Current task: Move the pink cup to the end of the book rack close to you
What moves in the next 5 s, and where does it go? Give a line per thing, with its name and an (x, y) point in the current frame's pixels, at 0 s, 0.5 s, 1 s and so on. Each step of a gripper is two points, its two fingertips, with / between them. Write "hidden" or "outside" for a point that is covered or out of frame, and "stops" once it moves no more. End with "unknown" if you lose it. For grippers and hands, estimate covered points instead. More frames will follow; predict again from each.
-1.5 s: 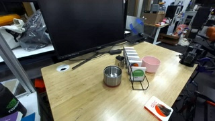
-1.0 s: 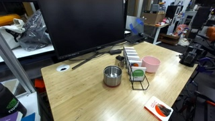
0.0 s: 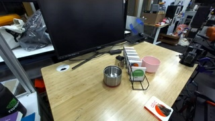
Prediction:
gripper: (193, 33)/(191, 37) (184, 31)/(177, 32) (175, 35)/(166, 34) (173, 35)/(162, 33) (154, 37)/(143, 34) (151, 40)/(140, 37) (153, 44)/(142, 40) (155, 51)/(145, 48) (155, 56)/(145, 52) (156, 60)/(147, 55) (155, 53)/(146, 48)

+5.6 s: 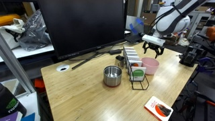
pink cup: (149, 66) (149, 66) (149, 66) (149, 65) (147, 60) (149, 54) (147, 47) (143, 52) (141, 65) (139, 80) (138, 92)
gripper: (155, 58)/(145, 54) (156, 60)/(146, 56) (154, 62)/(147, 59) (150, 61)/(148, 60) (153, 57)/(151, 56) (154, 52)/(153, 51) (150, 40)/(148, 39) (139, 43)/(137, 43) (131, 54)/(129, 54) (125, 69)/(123, 69) (122, 85)/(120, 86)

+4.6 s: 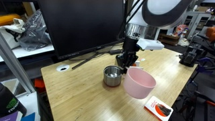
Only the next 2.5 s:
pink cup: (139, 83) (138, 95) (135, 101) stops
gripper: (124, 72)/(122, 73) (122, 88)/(120, 89) (118, 93)/(117, 95) (118, 86)/(111, 92) (118, 86)/(111, 92) unknown

